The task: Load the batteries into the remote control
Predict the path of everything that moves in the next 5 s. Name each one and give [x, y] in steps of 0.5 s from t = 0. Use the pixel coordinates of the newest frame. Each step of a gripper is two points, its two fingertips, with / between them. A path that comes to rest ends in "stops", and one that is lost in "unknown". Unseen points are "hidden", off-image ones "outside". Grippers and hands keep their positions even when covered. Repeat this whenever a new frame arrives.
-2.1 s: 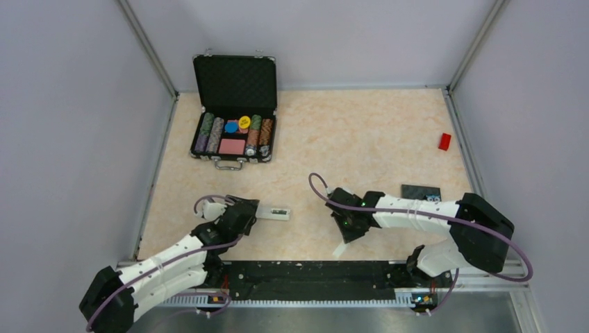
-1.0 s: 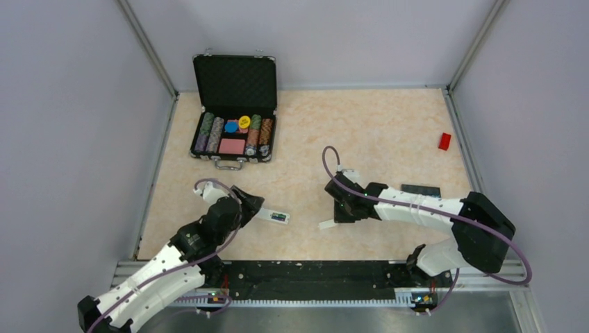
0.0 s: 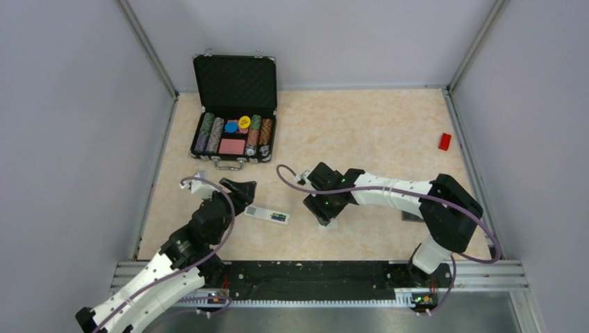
robot's left gripper: [242, 190]/[253, 182] [225, 187]/[238, 177] [224, 187]/[236, 177] [225, 188]/[237, 178] [224, 190]/[235, 179] [224, 190]/[236, 180] [224, 191]/[236, 180] [225, 191]/[236, 180] [225, 192]/[237, 181] [230, 192]/[242, 182] [259, 195]/[272, 188]
robot's right gripper: [321, 222]/[331, 212] [324, 227]/[329, 215] [324, 224]/[327, 219] [323, 224]/[337, 213] [327, 232]/[337, 222] [330, 229]/[334, 224] [326, 232]/[334, 224] [326, 233]/[333, 225] [326, 233]/[333, 227] [328, 231]/[332, 228] [327, 225]/[331, 223]

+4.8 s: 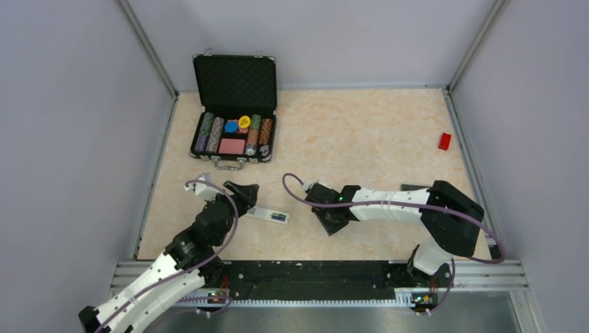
white battery cover: hidden hidden hidden [333, 176] [333, 176] hidden [341, 190] stops
robot's left gripper: [244, 193]/[256, 185] [279, 201]/[292, 196] [281, 193]/[292, 188] [274, 191]/[287, 185] [272, 191]/[285, 185] [270, 190]/[283, 183] [268, 188]/[282, 181] [267, 187]/[280, 180] stops
robot's right gripper: [330, 231]/[334, 228] [320, 216]/[324, 214] [326, 205]/[333, 202] [331, 166]/[336, 165] [327, 170]/[330, 170] [336, 197]/[339, 195] [334, 187]/[348, 183] [347, 177]/[350, 176] [351, 184]/[353, 184] [352, 191]/[358, 190] [341, 198]/[353, 191]

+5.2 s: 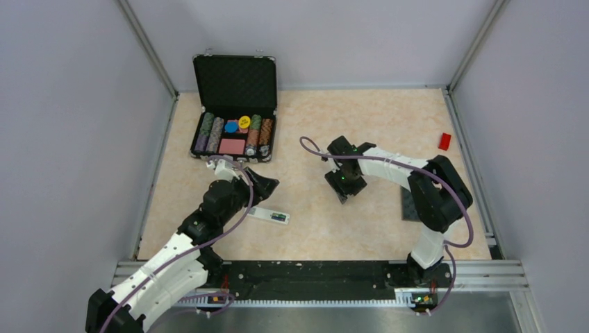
white battery cover: [341, 190] [341, 190] hidden [327, 221] [316, 252] [316, 252] [316, 252] [316, 252] [316, 250] stops
robot's left gripper: [263, 187]/[276, 180] [262, 187]/[276, 180] [262, 188]/[276, 180] [266, 189]/[279, 182] [262, 189]/[275, 181] [249, 190]/[263, 181] [248, 193]/[262, 184] [249, 195]/[262, 186] [249, 195]/[262, 186] [252, 200]/[265, 191] [252, 200]/[265, 191]
robot's right gripper: [343, 201]/[353, 194] [344, 199]/[352, 192] [345, 197]/[349, 195] [337, 197]/[341, 195] [319, 219]/[329, 212] [315, 242]/[319, 239] [319, 243]/[321, 242] [318, 246]/[322, 244] [322, 245]/[322, 245] [329, 238]/[329, 238] [329, 232]/[332, 230]

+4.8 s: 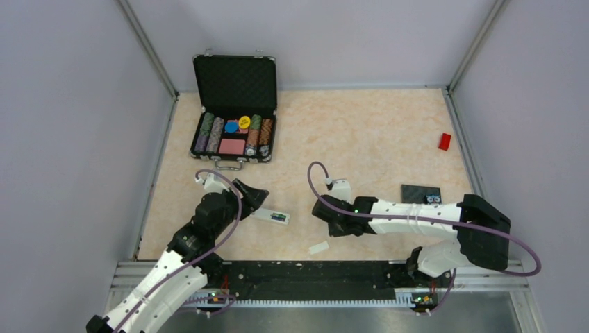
robot's left gripper: [254, 200]/[266, 191] [233, 198]/[246, 187] [225, 200]/[238, 187] [224, 201]/[237, 188] [223, 201]/[236, 188] [224, 201]/[236, 188] [224, 201]/[236, 188] [228, 202]/[240, 190] [257, 210]/[269, 201] [275, 215]/[286, 208] [289, 222]/[298, 215]
robot's right gripper: [334, 228]/[334, 228] [318, 252]/[318, 252] [307, 254]/[307, 254] [317, 239]/[317, 239] [315, 233]/[326, 226] [330, 249]/[341, 238] [331, 254]/[338, 246] [331, 254]/[337, 248] [332, 251]/[337, 247] [332, 239]/[336, 236] [321, 234]/[325, 231]

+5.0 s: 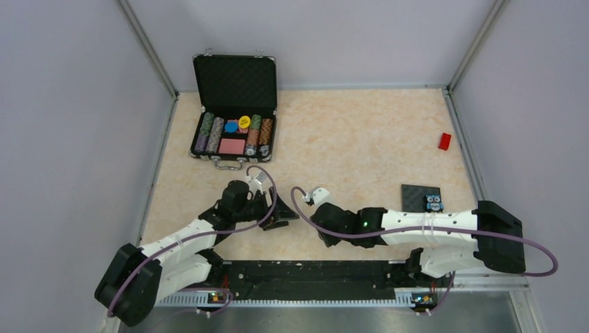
white battery cover: hidden hidden hidden hidden [294, 210] [290, 217] [290, 223] [290, 224] [287, 222] [293, 221] [280, 218]
robot's left gripper: [288, 222]/[298, 215] [293, 217]/[302, 211] [295, 217]/[302, 213] [298, 215]/[298, 215] [291, 206]/[291, 206] [287, 211]/[287, 211] [286, 215]/[286, 215] [286, 218]/[286, 218] [285, 219]/[288, 215] [254, 211]/[265, 197] [228, 205]/[244, 194]
robot's right gripper: [321, 234]/[325, 231] [311, 235]/[315, 231] [303, 234]/[307, 230] [299, 234]/[304, 230] [298, 229]/[308, 218] [293, 233]/[298, 217] [287, 225]/[290, 215] [286, 227]/[289, 216] [288, 222]/[288, 222] [294, 221]/[294, 221] [282, 215]/[282, 215]

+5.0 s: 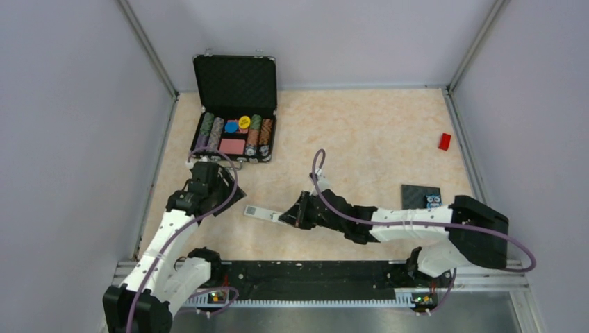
robot's left gripper: [229, 205]/[244, 194] [241, 214]/[255, 201] [248, 218]/[262, 200] [254, 217]/[263, 201] [256, 216]/[260, 206] stops

